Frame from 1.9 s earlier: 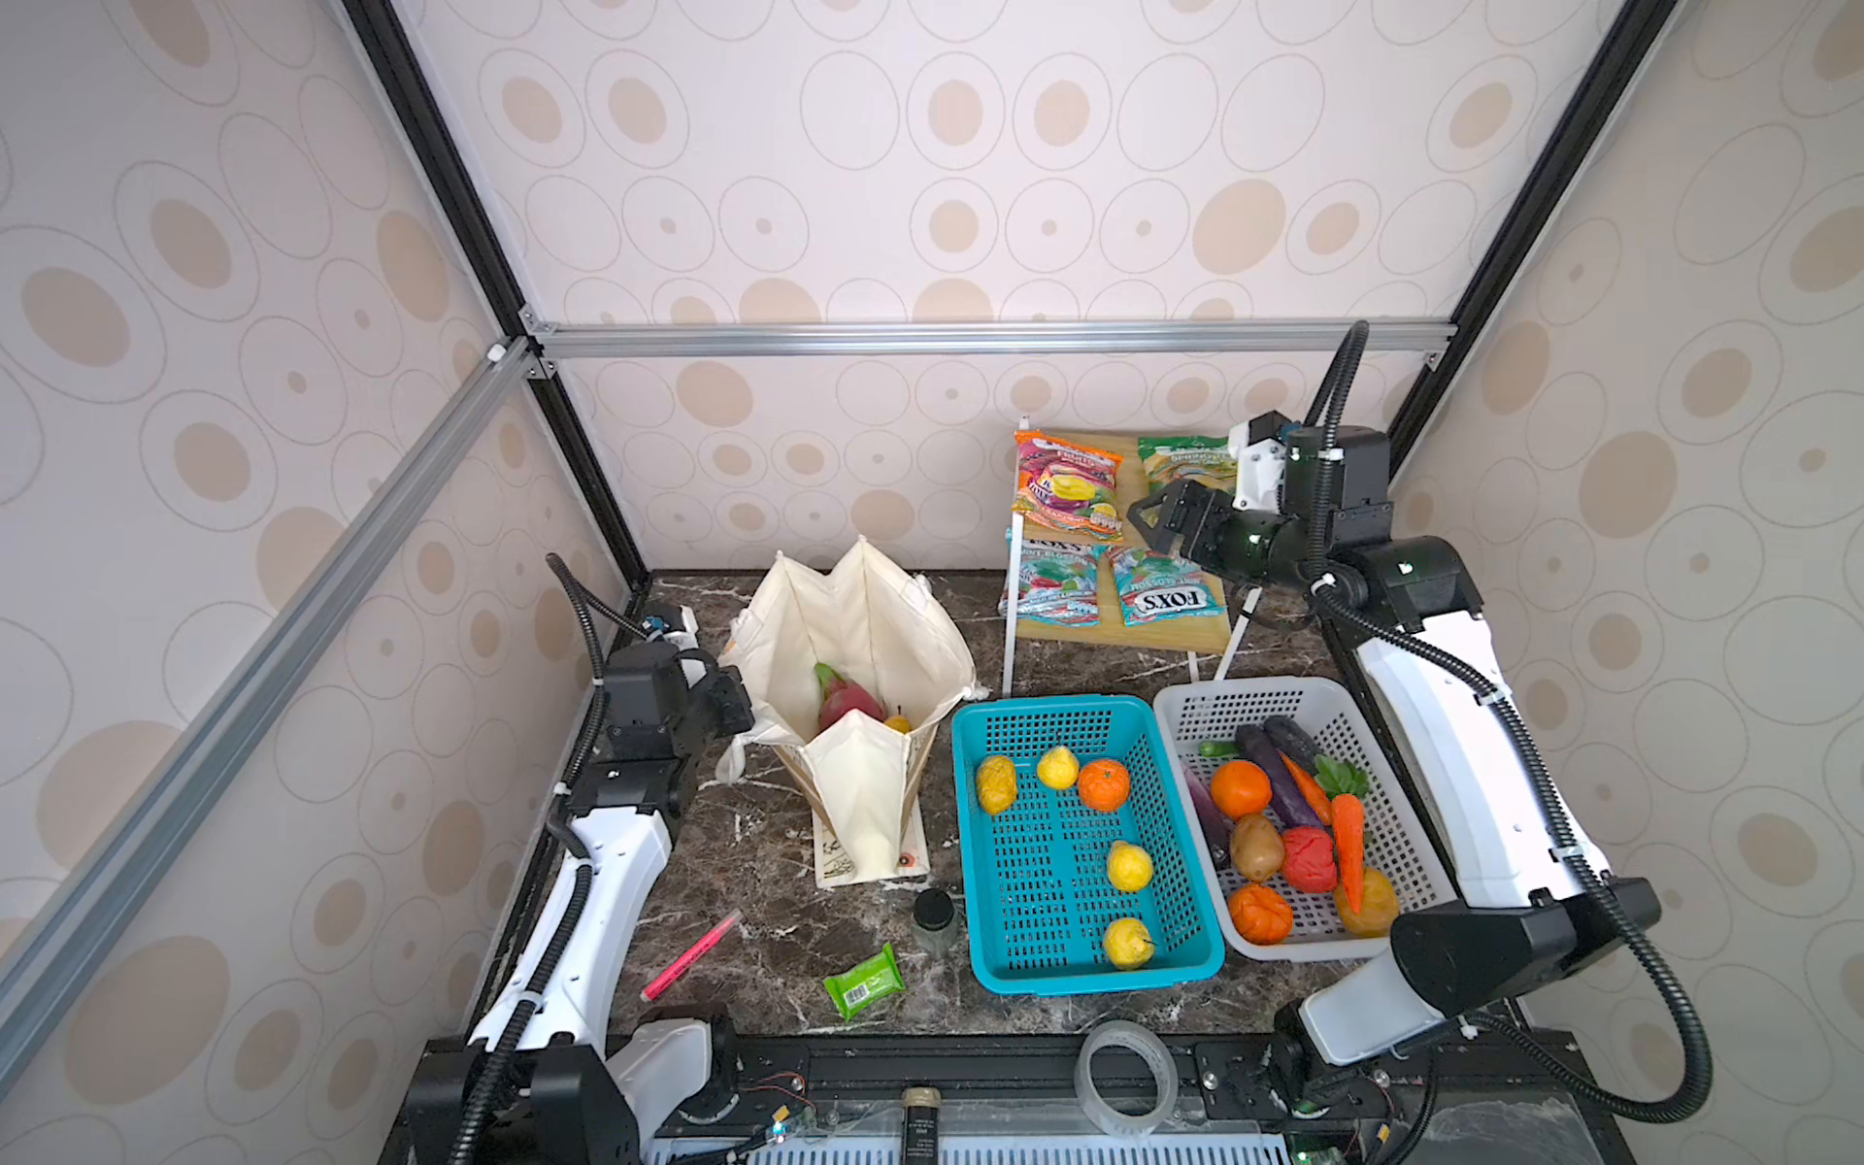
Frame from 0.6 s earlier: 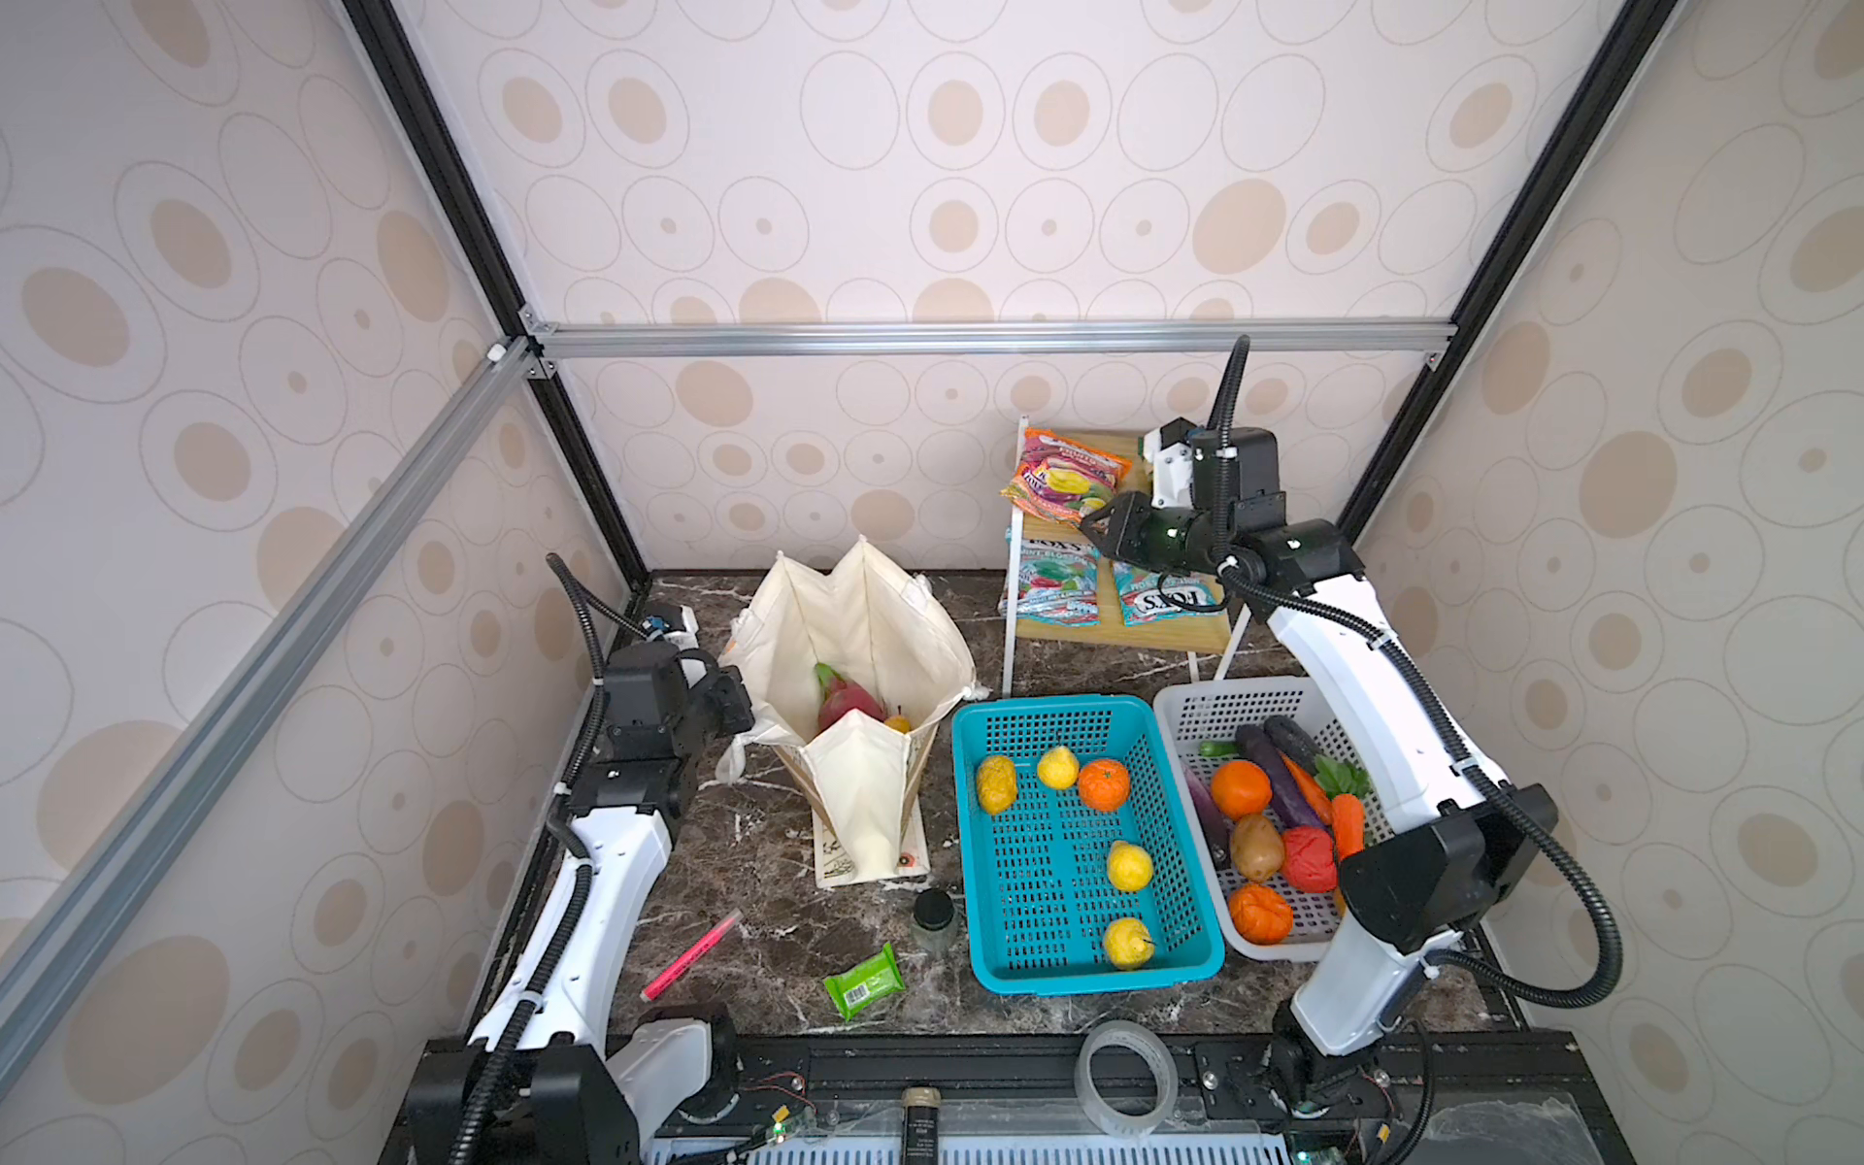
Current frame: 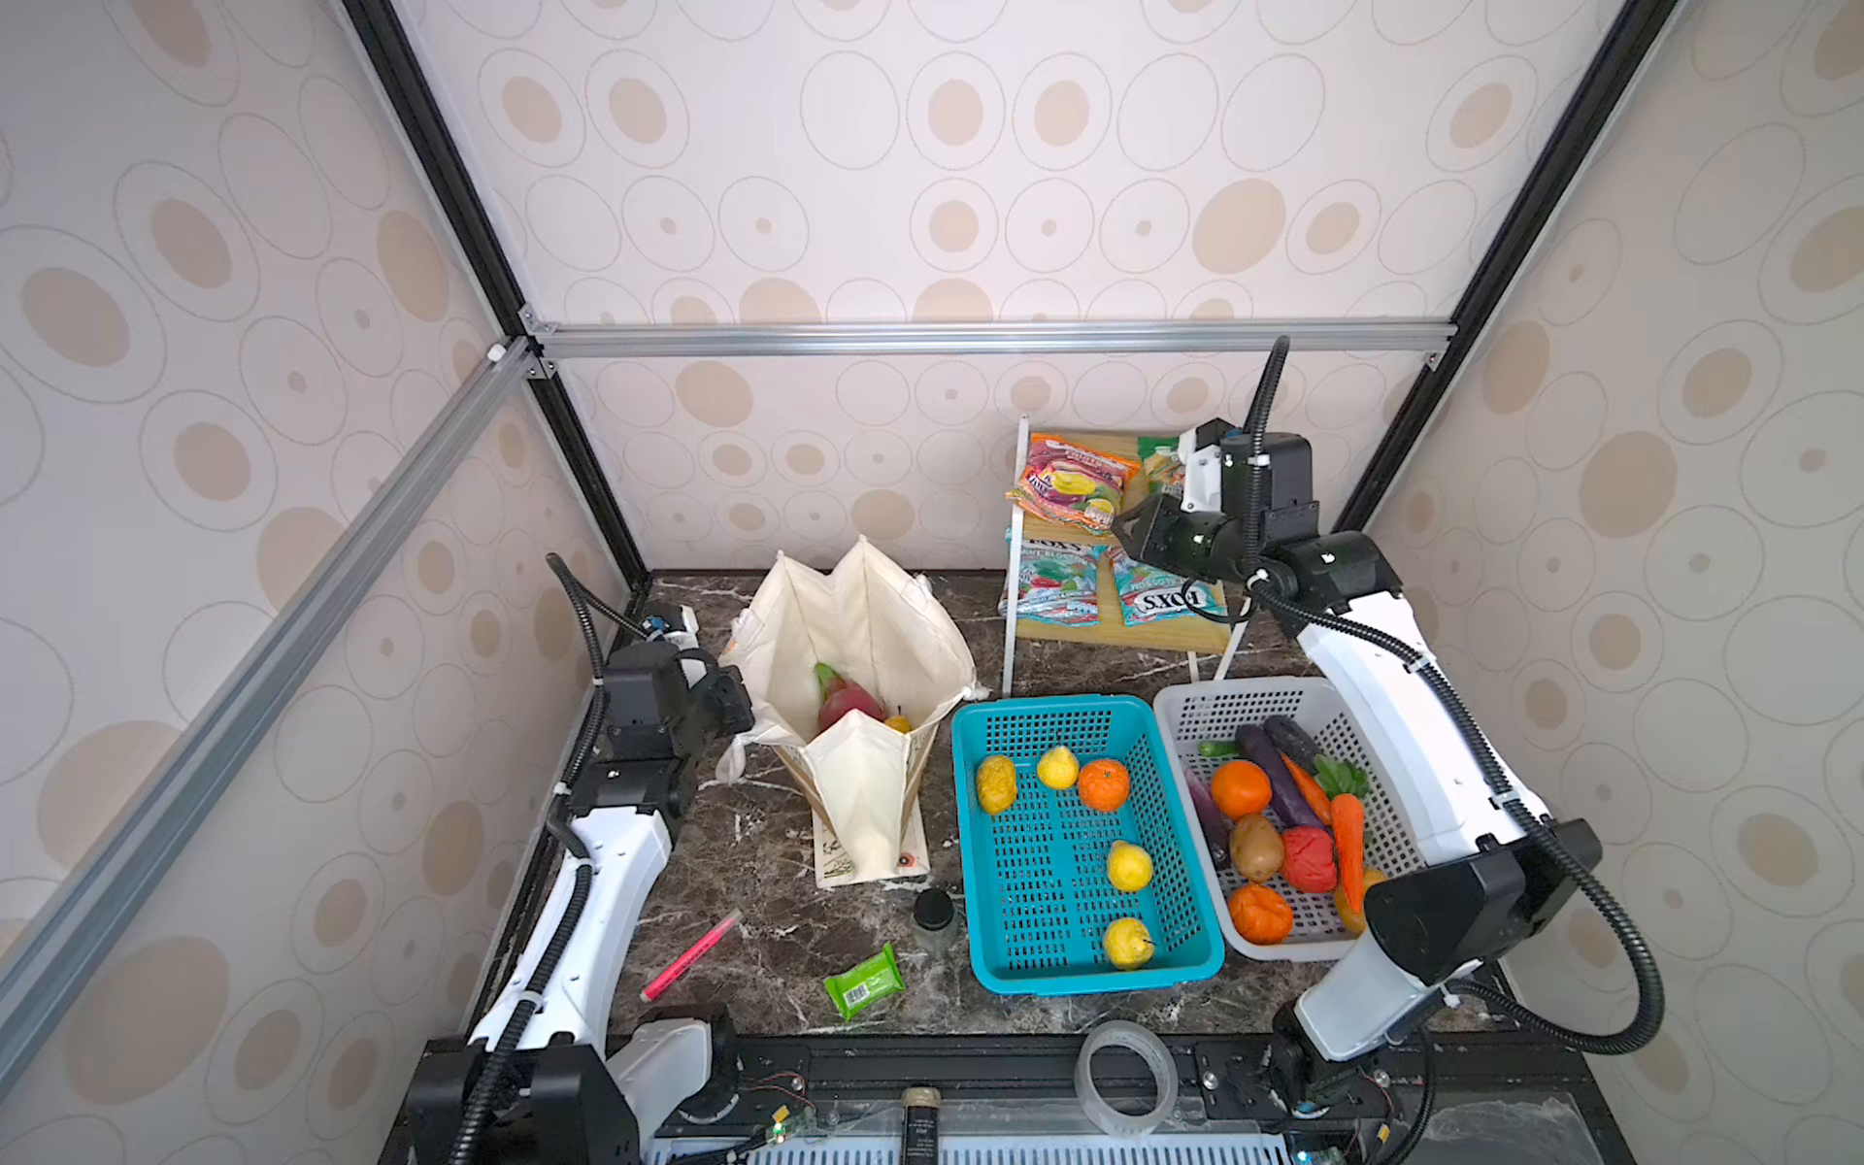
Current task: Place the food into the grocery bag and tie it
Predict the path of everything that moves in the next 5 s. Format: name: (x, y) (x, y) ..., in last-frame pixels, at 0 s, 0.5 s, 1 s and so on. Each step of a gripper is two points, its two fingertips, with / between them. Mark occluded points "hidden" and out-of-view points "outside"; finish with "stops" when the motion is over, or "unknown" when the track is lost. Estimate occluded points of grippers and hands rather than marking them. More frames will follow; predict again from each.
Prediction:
orange snack packet: (1069, 483) (1068, 481) (1066, 482) (1073, 487) (1032, 518) (904, 583) (828, 642) (832, 676) stops
robot's right gripper: (1113, 523)/(1130, 529) (1090, 515)/(1115, 526) (1098, 521)/(1098, 521) (1094, 470)/(1094, 470) (1043, 485)/(1043, 485) (885, 544)/(885, 544) (845, 607)/(845, 607) (851, 679)/(851, 679) (850, 665)/(904, 641) (947, 547)/(1032, 520) (1142, 493)/(1231, 491)

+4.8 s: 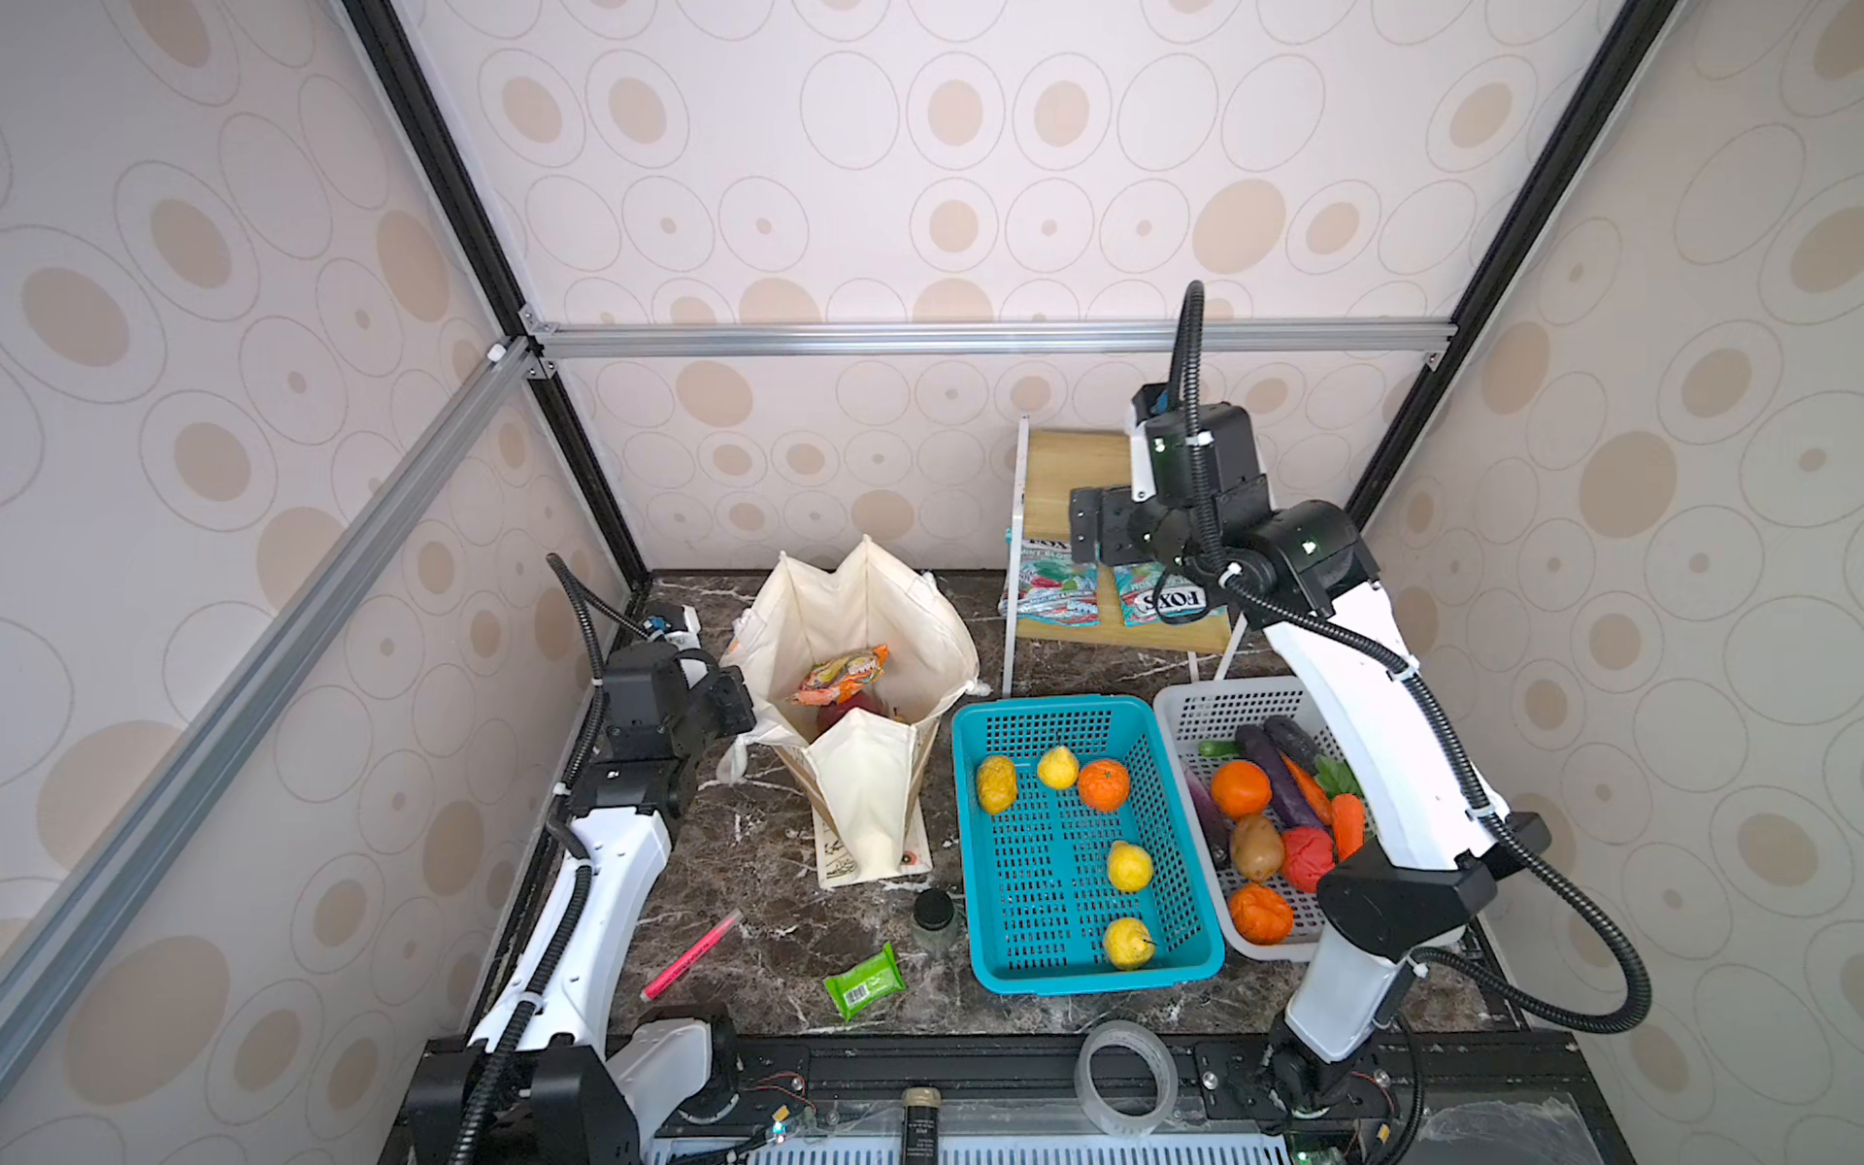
green and yellow snack packet: hidden (1203, 483) (1203, 481) (1190, 481) (1185, 481) (1183, 481) (1180, 481) (1174, 483) (1156, 498) (1063, 562) (903, 631)
robot's right gripper: (1074, 510)/(1162, 499) (1139, 513)/(1218, 511) (1102, 515)/(1170, 515) (1147, 494)/(1228, 503) (1178, 507)/(1247, 524) (1173, 514)/(1220, 527) (1189, 510)/(1219, 521) (1187, 510)/(1187, 510) (1171, 498)/(1171, 498) (1080, 535)/(1080, 535) (886, 585)/(886, 585)

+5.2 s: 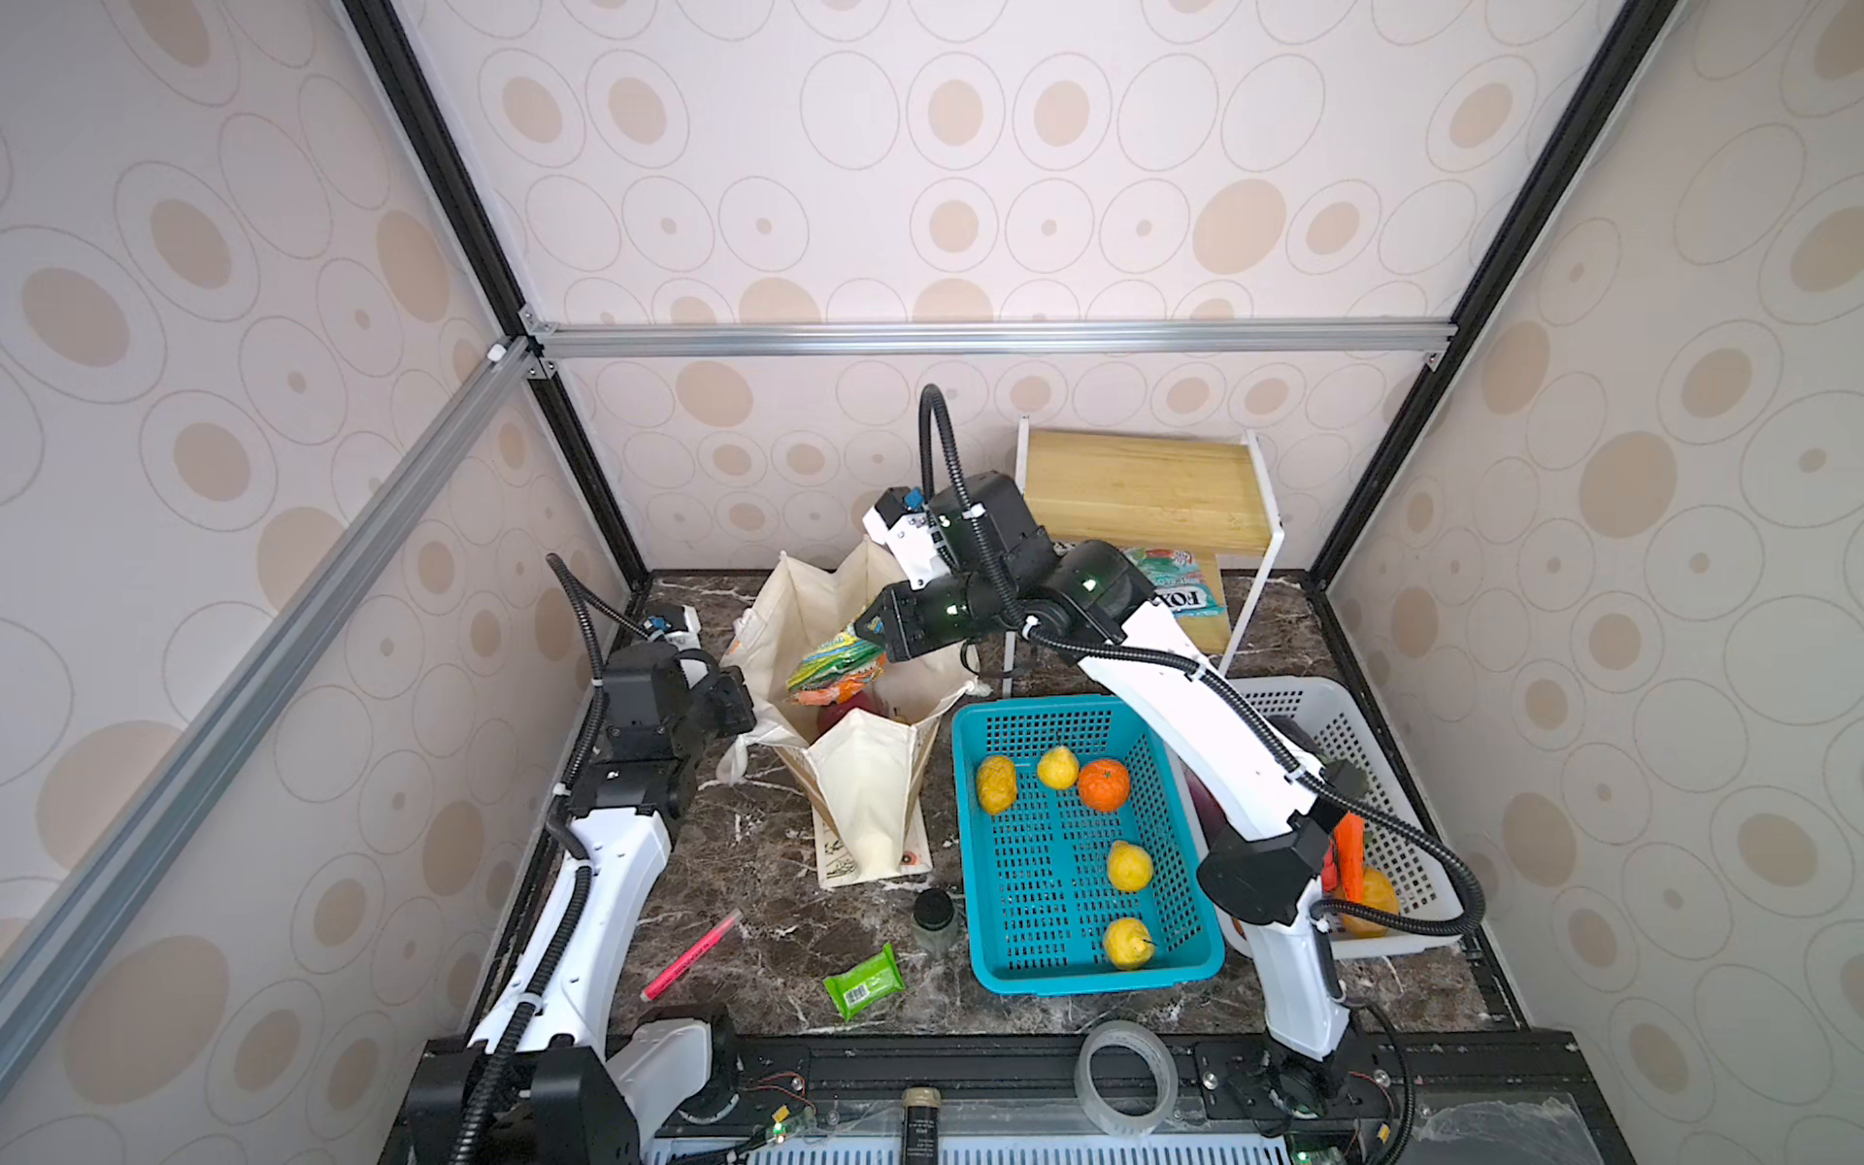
green and yellow snack packet: (839, 658) (868, 708) (877, 711) (885, 714) stops
robot's right gripper: (857, 627)/(857, 627) (859, 699)/(859, 699) (881, 719)/(920, 700) (922, 664)/(982, 643) (974, 683)/(974, 683) (950, 680)/(950, 680) (966, 659)/(1043, 649) (1170, 679)/(1254, 698) (1252, 780)/(1329, 829) (1232, 823)/(1282, 866) (1225, 828)/(1275, 870)

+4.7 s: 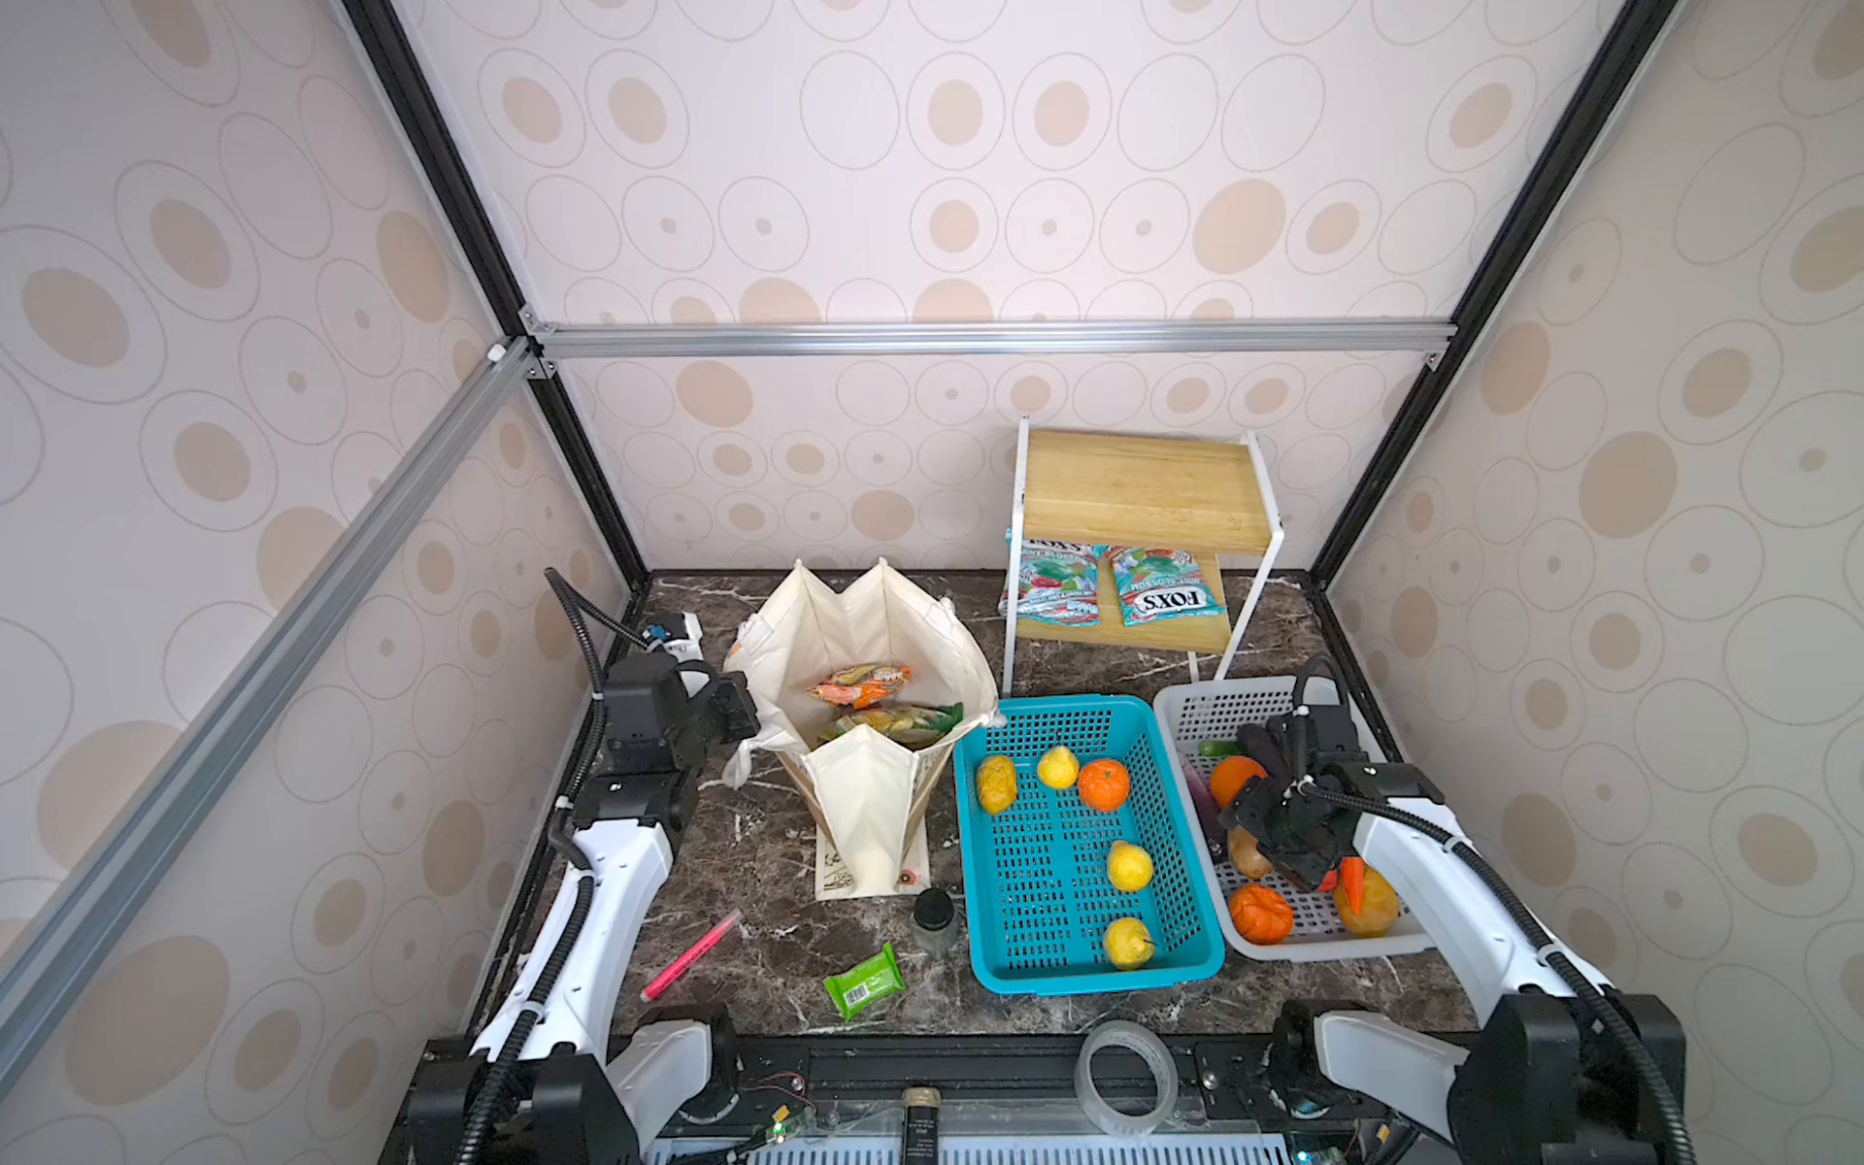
brown potato: (1252, 848) (1251, 841) (1250, 834) (1253, 834) (1255, 827) (1248, 819) (1244, 797) (1208, 731) (1032, 656) (898, 633) (859, 676)
robot's right gripper: (1227, 823)/(1275, 864) (1227, 833)/(1274, 872) (1235, 824)/(1269, 851) (1226, 820)/(1282, 859) (1239, 820)/(1270, 843) (1221, 813)/(1249, 837) (1233, 802)/(1260, 825) (1213, 743)/(1243, 760) (1023, 658)/(1057, 658) (883, 654)/(915, 650) (850, 707)/(880, 701)

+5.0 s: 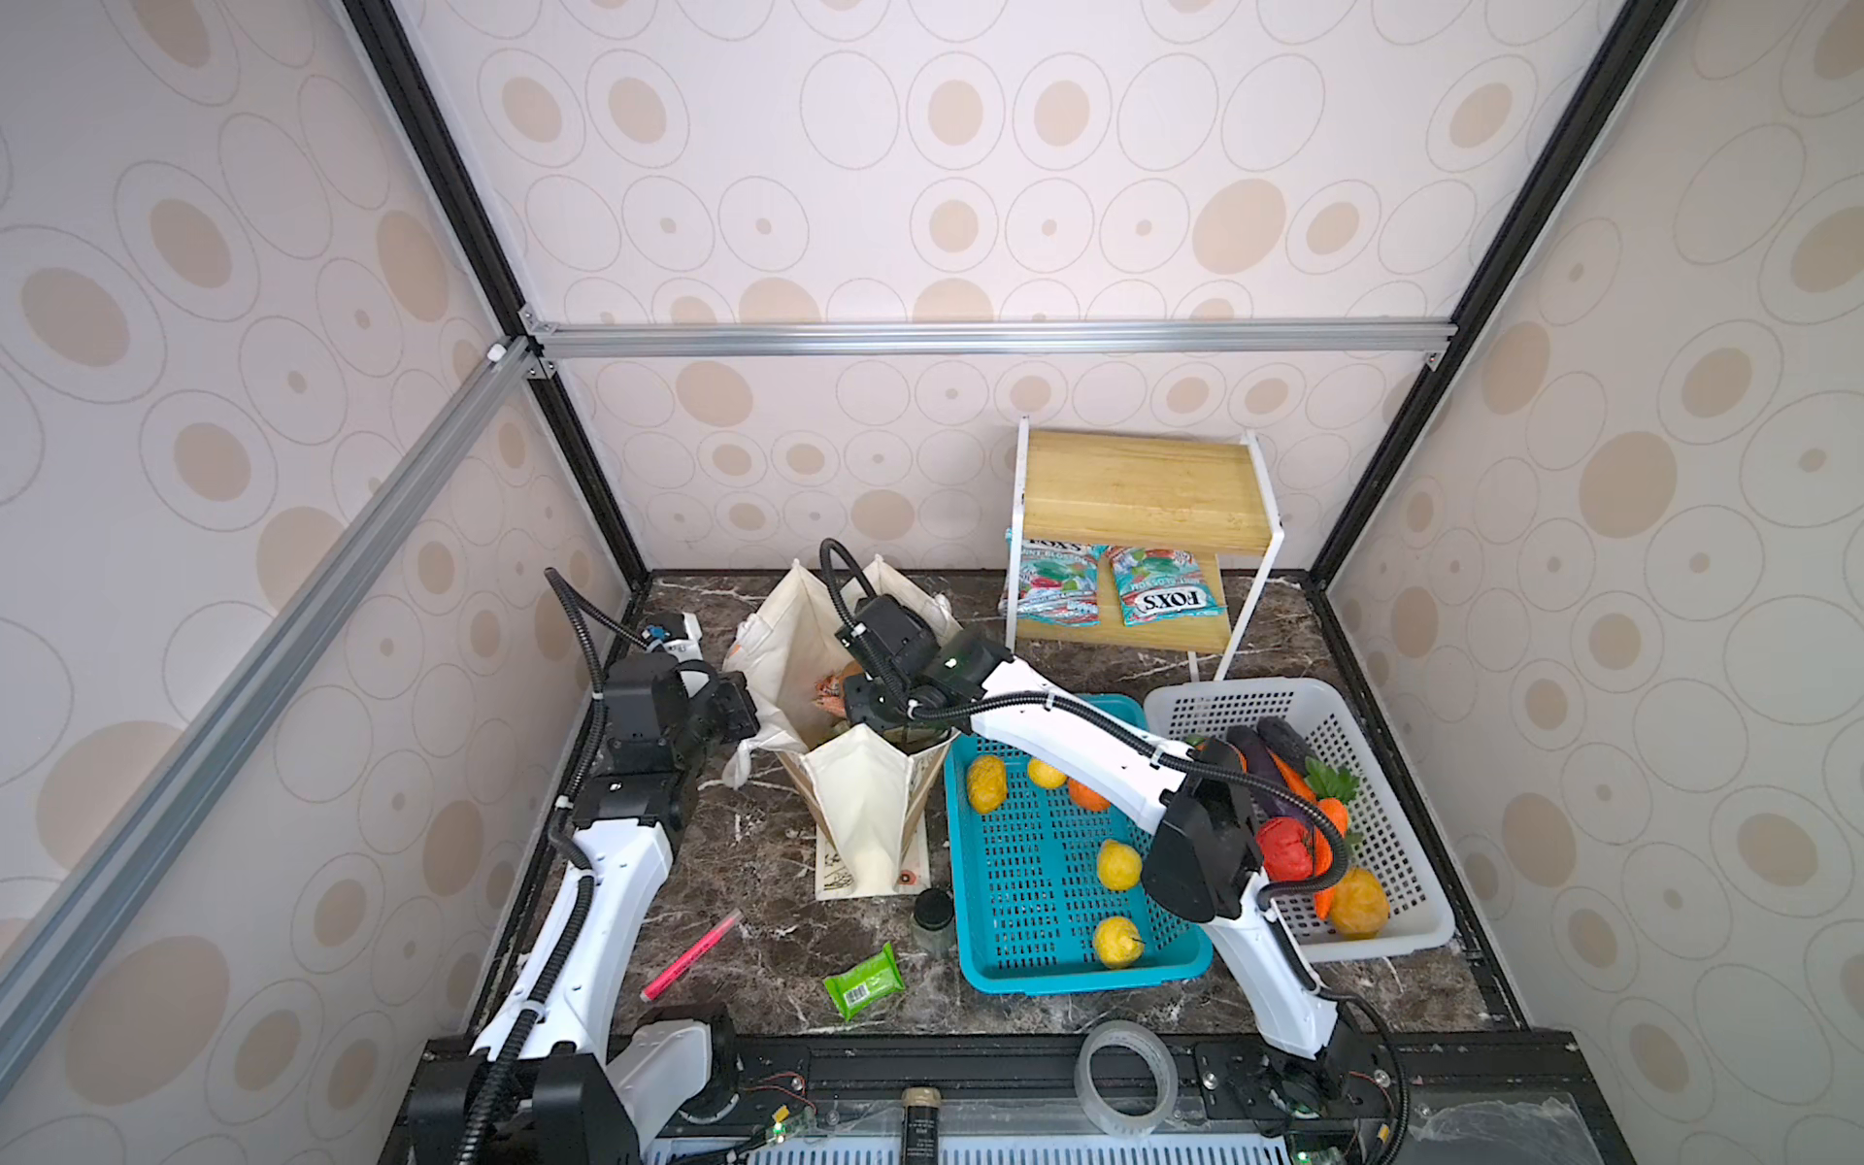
robot's right gripper: (850, 707)/(880, 701) (839, 720)/(908, 700) (868, 653)/(952, 631) (1035, 715)/(1121, 689) (1220, 733)/(1300, 761) (1213, 777)/(1267, 798) (1192, 803)/(1232, 834) (1183, 806)/(1220, 836) (1188, 805)/(1222, 831) stops

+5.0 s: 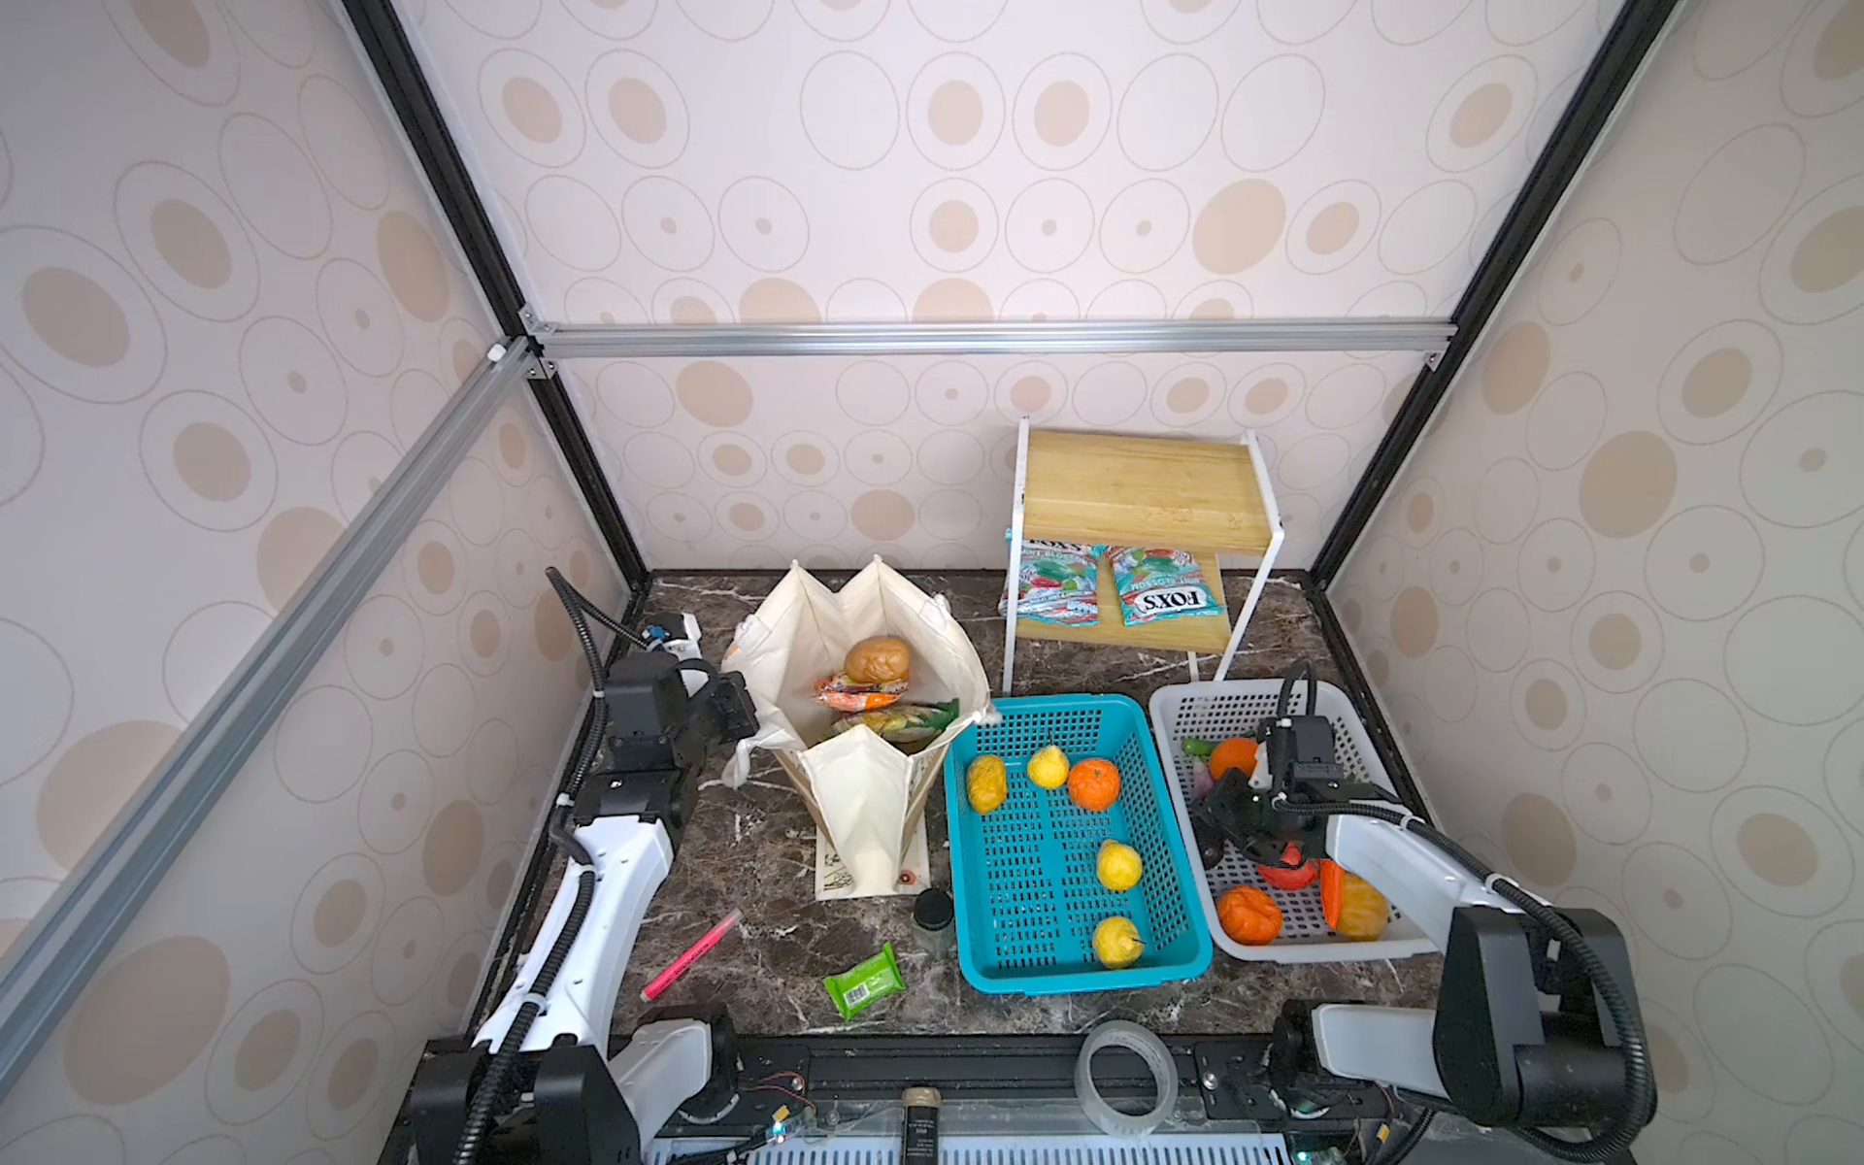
purple eggplant with pale tip: (1209, 815) (1214, 789) (1221, 757) (1193, 711) (1036, 627) (885, 669) (865, 687) (862, 687) (862, 687) (858, 679) (854, 670)
robot's left gripper: (743, 677)/(743, 677) (743, 677)/(743, 677) (743, 677)/(743, 677) (743, 677)/(743, 677) (743, 677)/(743, 677) (743, 676)/(743, 676) (743, 676)/(743, 676) (742, 676)/(742, 676) (742, 676)/(742, 676) (738, 595)/(738, 595) (770, 628)/(771, 628)
robot's right gripper: (1199, 806)/(1220, 824) (1193, 780)/(1215, 795) (1217, 755)/(1240, 769) (1192, 718)/(1214, 729) (1036, 638)/(1059, 640) (866, 672)/(890, 664) (854, 715)/(894, 699) (864, 669)/(940, 648) (957, 664)/(989, 660) (907, 645)/(907, 645) (904, 649)/(904, 649)

